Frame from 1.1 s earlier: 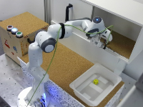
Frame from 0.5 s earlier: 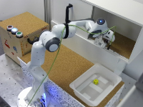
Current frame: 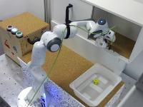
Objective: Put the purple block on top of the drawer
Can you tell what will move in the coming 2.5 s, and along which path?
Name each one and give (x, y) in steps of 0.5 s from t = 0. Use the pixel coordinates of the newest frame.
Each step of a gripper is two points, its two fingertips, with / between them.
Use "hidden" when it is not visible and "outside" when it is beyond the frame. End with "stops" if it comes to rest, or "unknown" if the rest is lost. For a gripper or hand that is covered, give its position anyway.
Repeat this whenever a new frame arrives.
purple block: hidden hidden hidden (67, 37) (60, 37) hidden
gripper: (108, 40)/(106, 39) (106, 38)/(103, 37) (95, 39)/(92, 38) (74, 35)/(71, 34) (56, 33)/(53, 33) (42, 27)/(40, 28)

